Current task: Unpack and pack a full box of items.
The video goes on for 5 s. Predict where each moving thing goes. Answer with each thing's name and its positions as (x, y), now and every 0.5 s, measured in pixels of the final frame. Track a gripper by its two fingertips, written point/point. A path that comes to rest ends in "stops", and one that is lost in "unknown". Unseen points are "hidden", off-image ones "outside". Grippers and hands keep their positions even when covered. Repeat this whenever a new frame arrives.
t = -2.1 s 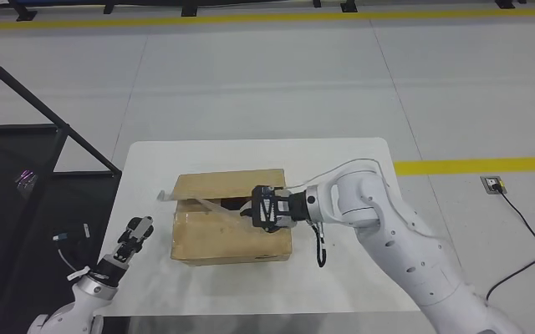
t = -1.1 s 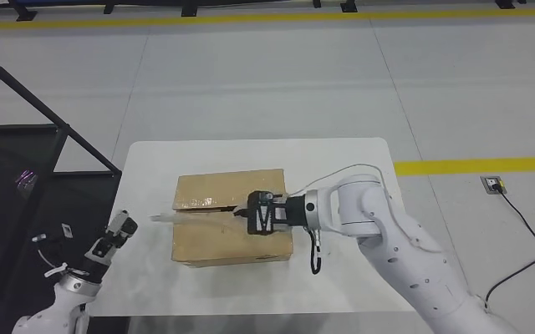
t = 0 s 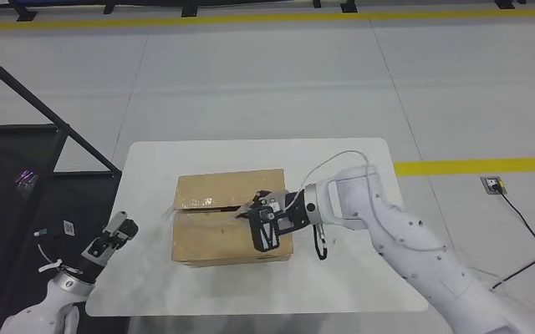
clear packing tape strip: (204, 217) (204, 216) (203, 214) (202, 214) (199, 215) (196, 216) (178, 220) (146, 221) (143, 220) (157, 214) (184, 209)
robot's left gripper: (130, 222)/(122, 214) (143, 222)/(147, 218) (156, 217)/(169, 214) (162, 221)/(169, 222) (149, 231)/(143, 230) (139, 237)/(130, 237) (145, 236)/(135, 237) (159, 238)/(151, 239) (166, 239)/(163, 240) (151, 232)/(150, 232) (153, 213)/(153, 213)
robot's right gripper: (236, 218)/(236, 218) (237, 203)/(237, 203) (235, 203)/(235, 202) (233, 204)/(233, 203) (223, 202)/(223, 202) (217, 207)/(217, 206) (192, 202)/(192, 202) (160, 197)/(159, 196) (151, 192)/(150, 192) (177, 179)/(177, 179) (216, 206)/(216, 205)

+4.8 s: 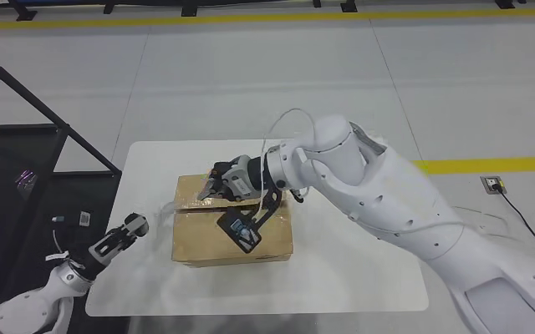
clear packing tape strip: (173, 207) (201, 213) (206, 209) (211, 209) (214, 211) (215, 208) (216, 205) (218, 204) (222, 203) (223, 204) (227, 207)
robot's left gripper: (145, 217)/(145, 217) (161, 209)/(161, 208) (167, 208)/(167, 207) (168, 208)/(168, 203) (161, 209)/(160, 204) (163, 210)/(163, 205) (154, 206)/(153, 202) (170, 205)/(170, 203) (192, 199)/(195, 194) (192, 201)/(197, 197) (193, 204)/(197, 200)
robot's right gripper: (199, 193)/(199, 193) (233, 210)/(233, 210) (245, 210)/(245, 210) (249, 206)/(249, 206) (255, 204)/(255, 204) (260, 202)/(259, 202) (263, 199)/(263, 198) (264, 192)/(264, 191) (262, 192)/(262, 192) (264, 188)/(264, 187) (266, 193)/(264, 189)

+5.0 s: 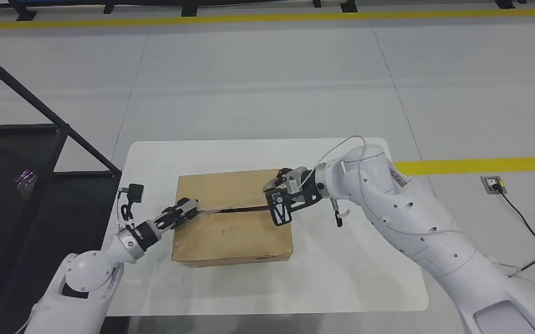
robot's right gripper: (266, 193)/(264, 189) (271, 205)/(264, 181) (278, 201)/(274, 177) (253, 215)/(253, 160) (277, 217)/(293, 157) (287, 219)/(308, 164) (319, 203)/(320, 174) (312, 203)/(309, 196) (312, 207)/(305, 213) (291, 211)/(291, 214) (284, 202)/(284, 202)

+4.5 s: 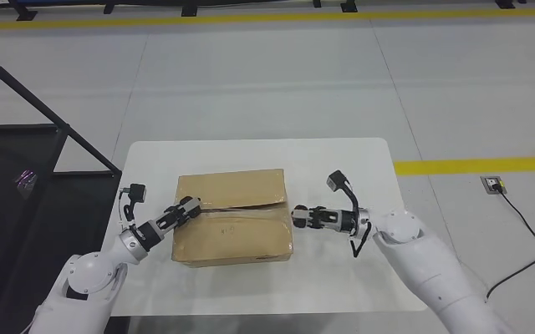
clear packing tape strip: (232, 215) (232, 210) (232, 204) (232, 201) (232, 202) (233, 203) (234, 204) (234, 208) stops
robot's left gripper: (196, 202)/(200, 198) (197, 201)/(199, 197) (194, 200)/(196, 196) (197, 200)/(200, 196) (205, 200)/(211, 196) (206, 201)/(212, 197) (205, 202)/(211, 197) (204, 202)/(210, 198) (205, 202)/(211, 198) (211, 202)/(217, 198) (212, 202)/(219, 197)
robot's right gripper: (291, 211)/(291, 214) (284, 202)/(284, 202) (276, 196)/(276, 196) (284, 183)/(284, 182) (288, 187)/(288, 187) (287, 194)/(292, 191) (291, 194)/(291, 194) (286, 208)/(286, 208) (289, 216)/(289, 215) (291, 215)/(291, 214) (293, 205)/(293, 205)

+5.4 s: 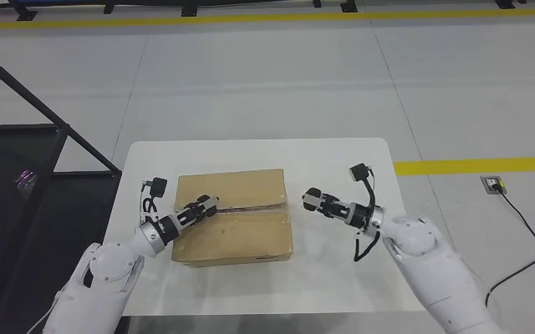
brown cardboard box: (232, 218) (232, 218) (232, 218) (232, 218) (233, 218) (233, 218) (242, 219) stops
robot's left gripper: (212, 202)/(219, 197) (212, 202)/(218, 198) (211, 203)/(217, 199) (199, 200)/(204, 196) (152, 209)/(152, 203) (172, 219)/(175, 214) (184, 222)/(186, 218) (164, 223)/(164, 217) (139, 231)/(136, 224) (134, 236)/(130, 229) (133, 237)/(128, 230)
robot's right gripper: (302, 196)/(303, 195) (285, 203)/(285, 203) (274, 201)/(274, 201) (265, 202)/(266, 202) (254, 200)/(254, 200) (238, 203)/(238, 203) (225, 209)/(225, 209) (206, 216)/(206, 215) (194, 215)/(194, 215) (182, 217)/(183, 217) (184, 220)/(184, 220)

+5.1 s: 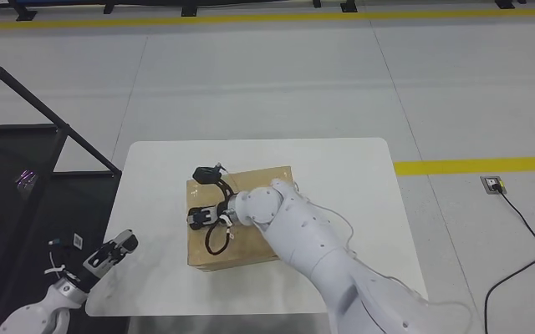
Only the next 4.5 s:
robot's left gripper: (133, 236)/(130, 230) (140, 234)/(137, 228) (146, 232)/(144, 226) (149, 231)/(147, 224) (152, 231)/(150, 224) (153, 232)/(152, 225) (155, 234)/(155, 228) (158, 233)/(158, 226) (158, 230)/(157, 224) (155, 229)/(154, 222)
robot's right gripper: (186, 220)/(186, 220) (205, 212)/(205, 212) (214, 209)/(215, 209) (224, 212)/(224, 212) (225, 208)/(225, 208) (223, 207)/(229, 205) (215, 208)/(245, 200) (224, 205)/(254, 208) (244, 197)/(270, 205) (272, 189)/(295, 204)

